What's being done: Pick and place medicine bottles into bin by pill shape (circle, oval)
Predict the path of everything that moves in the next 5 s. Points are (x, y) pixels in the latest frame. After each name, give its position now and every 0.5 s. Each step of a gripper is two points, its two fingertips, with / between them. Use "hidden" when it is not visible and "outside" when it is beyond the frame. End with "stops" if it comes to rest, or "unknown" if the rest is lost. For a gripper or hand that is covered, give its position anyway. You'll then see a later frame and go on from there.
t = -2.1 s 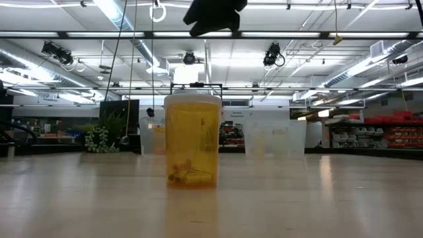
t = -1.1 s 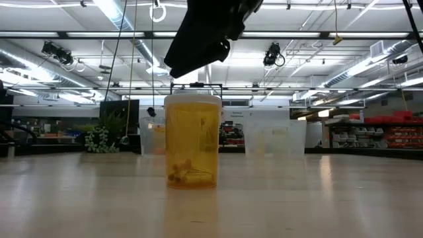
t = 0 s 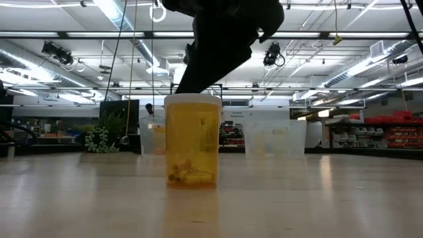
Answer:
small clear pill bottle: hidden hidden hidden hidden hidden hidden hidden (194, 99) (198, 85) (204, 81) (214, 90)
robot's right gripper: (177, 101)/(175, 104) (183, 108)/(181, 111) (183, 108)/(181, 111) (192, 130)/(189, 130) (185, 126)/(184, 127) (188, 127)/(187, 127) (195, 113)/(194, 112) (191, 89)/(190, 89) (193, 71)/(193, 71) (199, 68)/(198, 68) (212, 81)/(211, 80)

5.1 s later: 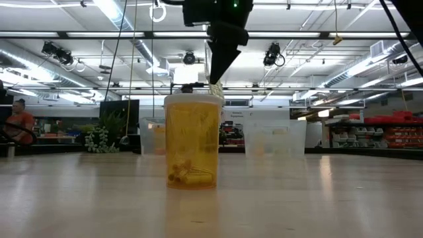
small clear pill bottle: (215, 92) (235, 91) (247, 74) (254, 69) (257, 77) (259, 91) (262, 110) (261, 121) (264, 128) (268, 135) (270, 141)
robot's right gripper: (213, 83)/(213, 81) (231, 87)/(233, 85) (243, 66)/(246, 65) (251, 63)/(255, 62) (253, 69)/(258, 69) (255, 84)/(259, 83) (259, 106)/(263, 105) (256, 115)/(260, 114) (258, 128)/(262, 126) (258, 136)/(263, 135) (257, 137)/(261, 136)

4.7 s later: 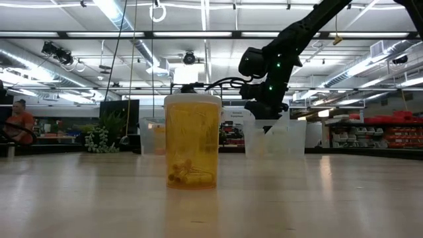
robot's right gripper: (257, 137)/(261, 136) (257, 137)/(261, 136) (258, 138)/(264, 137) (258, 133)/(264, 132) (254, 85)/(262, 89) (256, 52)/(262, 59) (253, 42)/(258, 51) (249, 20)/(251, 33) (239, 23)/(241, 37) (235, 34)/(235, 48) (235, 49)/(230, 62)

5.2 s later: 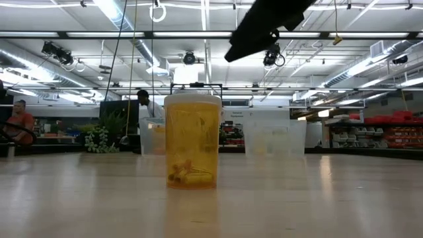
amber pill bottle with white cap: (192, 141) (192, 141) (192, 141) (192, 141) (192, 141) (192, 141) (192, 141) (192, 141) (189, 141) (186, 134) (169, 108)
robot's right gripper: (232, 46)/(227, 61) (228, 34)/(223, 54) (227, 12)/(221, 40) (193, 23)/(191, 47) (160, 46)/(161, 66) (167, 57)/(165, 74) (182, 82)/(179, 94) (188, 98)/(186, 106) (179, 111)/(181, 119) (179, 113)/(180, 118) (158, 81)/(162, 91)

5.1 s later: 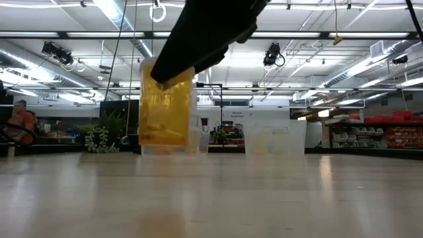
amber pill bottle with white cap: (166, 103) (162, 91) (162, 68) (167, 63) (175, 77) (182, 88) (187, 94) (191, 101) (191, 107) (190, 113) (189, 116)
robot's right gripper: (157, 78)/(160, 88) (156, 79)/(159, 86) (151, 42)/(154, 51) (161, 49)/(163, 53) (168, 68)/(171, 68) (178, 82)/(182, 79) (183, 88)/(188, 86) (186, 92)/(190, 92) (188, 110)/(191, 108) (183, 107)/(187, 107) (185, 106)/(188, 109)

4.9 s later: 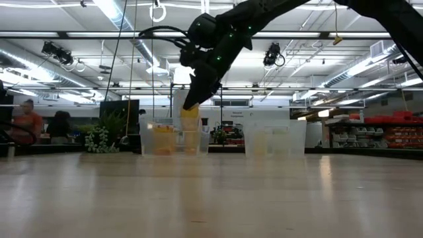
amber pill bottle with white cap: (190, 116) (188, 118) (188, 125) (190, 127) (191, 128) (190, 128) (190, 128) (188, 127) (188, 131) (190, 138) (190, 139)
robot's right gripper: (184, 106)/(187, 108) (179, 102)/(182, 105) (185, 118)/(188, 120) (185, 118)/(187, 120) (185, 118)/(188, 120) (184, 120)/(186, 119) (185, 120)/(188, 120) (186, 121)/(188, 119) (182, 121)/(186, 120) (184, 129)/(187, 128) (183, 129)/(188, 128)

